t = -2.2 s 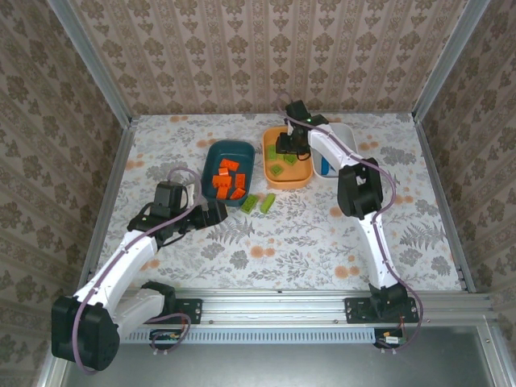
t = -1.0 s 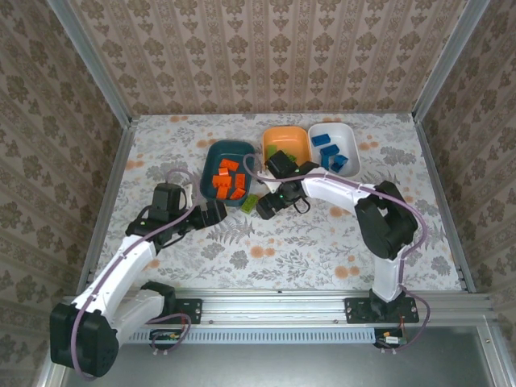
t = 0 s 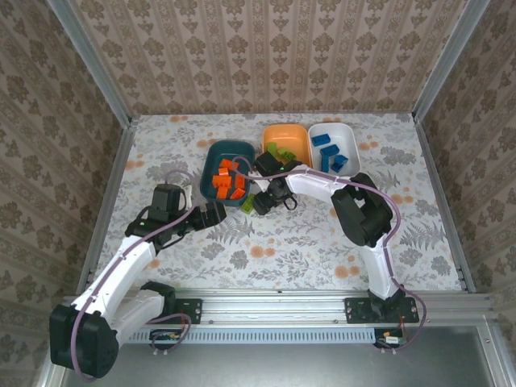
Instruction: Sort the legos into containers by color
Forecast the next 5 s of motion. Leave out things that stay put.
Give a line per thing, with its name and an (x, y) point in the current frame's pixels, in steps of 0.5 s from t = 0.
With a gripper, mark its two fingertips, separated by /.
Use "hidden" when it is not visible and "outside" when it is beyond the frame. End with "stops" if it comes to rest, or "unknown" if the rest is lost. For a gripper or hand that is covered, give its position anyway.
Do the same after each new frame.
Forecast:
robot's left gripper: (201, 219)/(223, 212) (201, 219)/(223, 212) (202, 218)/(224, 211) (201, 220)/(223, 213) (200, 220)/(222, 213) (199, 220)/(221, 212) (199, 220)/(221, 213) (201, 218)/(222, 209) (205, 213)/(225, 204) stops
robot's right gripper: (261, 208)/(274, 199) (271, 214)/(285, 205) (283, 160)/(300, 157) (279, 141)/(295, 141) (281, 150)/(298, 151) (279, 150)/(299, 151) (279, 147)/(299, 149) (277, 135)/(298, 138) (285, 155)/(306, 156) (283, 183)/(304, 180) (269, 198)/(291, 191)

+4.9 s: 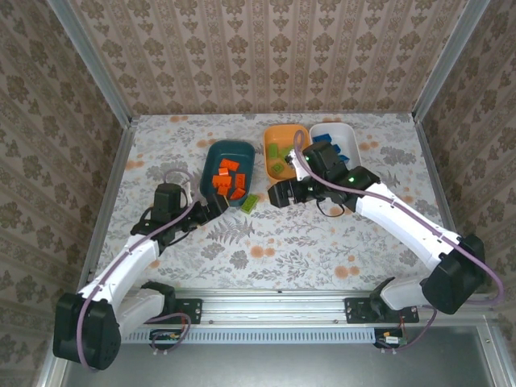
robot's left gripper: (208, 214)/(226, 203) (207, 215)/(225, 204) (206, 215)/(225, 204) (205, 217)/(224, 205) (201, 217)/(219, 205) (200, 219)/(218, 206) (199, 219)/(217, 207) (199, 221)/(216, 208) (196, 223)/(213, 209) stops
robot's right gripper: (271, 195)/(293, 188) (259, 209)/(283, 198) (251, 223)/(272, 204) (251, 234)/(267, 212) (252, 227)/(268, 208) (254, 225)/(271, 208) (254, 225)/(270, 206) (249, 221)/(263, 200) (242, 213)/(257, 192) (244, 205)/(256, 190) (258, 212)/(270, 200)

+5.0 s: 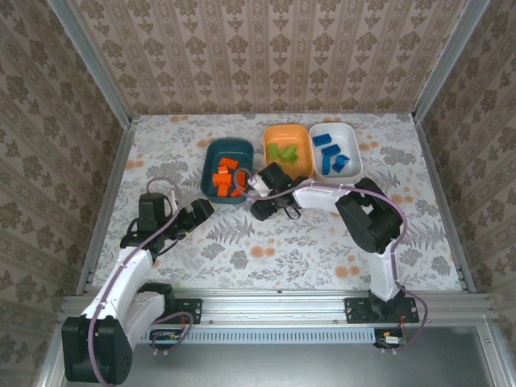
wide green lego brick: hidden hidden hidden (301, 208) (307, 230) (308, 231) (309, 231) hidden hidden hidden hidden
robot's left gripper: (195, 221)/(212, 208) (195, 219)/(212, 206) (196, 217)/(212, 203) (194, 217)/(211, 203) (194, 216)/(212, 203) (193, 214)/(212, 202) (191, 213)/(211, 201) (190, 213)/(209, 202) (189, 213)/(208, 201) (188, 215)/(207, 203) (188, 217)/(207, 205)
robot's right gripper: (256, 210)/(269, 199) (273, 212)/(288, 204) (282, 174)/(299, 167) (284, 142)/(302, 135) (289, 175)/(309, 171) (298, 228)/(326, 223) (298, 234)/(320, 228) (298, 223)/(316, 219) (293, 163)/(313, 159) (287, 136)/(306, 133) (284, 134)/(301, 132)

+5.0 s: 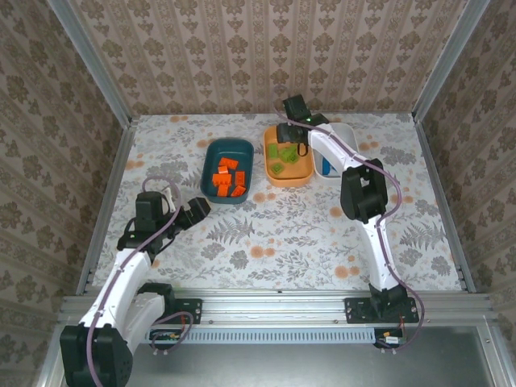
robot's left gripper: (188, 217)/(207, 205) (188, 219)/(208, 206) (188, 219)/(208, 206) (187, 218)/(207, 206) (184, 218)/(203, 206) (167, 210)/(189, 199) (155, 199)/(182, 192) (150, 193)/(179, 187) (146, 193)/(176, 187) (149, 187)/(178, 185) (155, 183)/(183, 182)
robot's right gripper: (283, 134)/(300, 133) (281, 142)/(298, 141) (277, 144)/(302, 142) (275, 143)/(299, 142) (266, 134)/(289, 140) (303, 139)/(322, 143) (341, 153)/(369, 147) (358, 164)/(385, 166) (347, 175)/(372, 175) stops

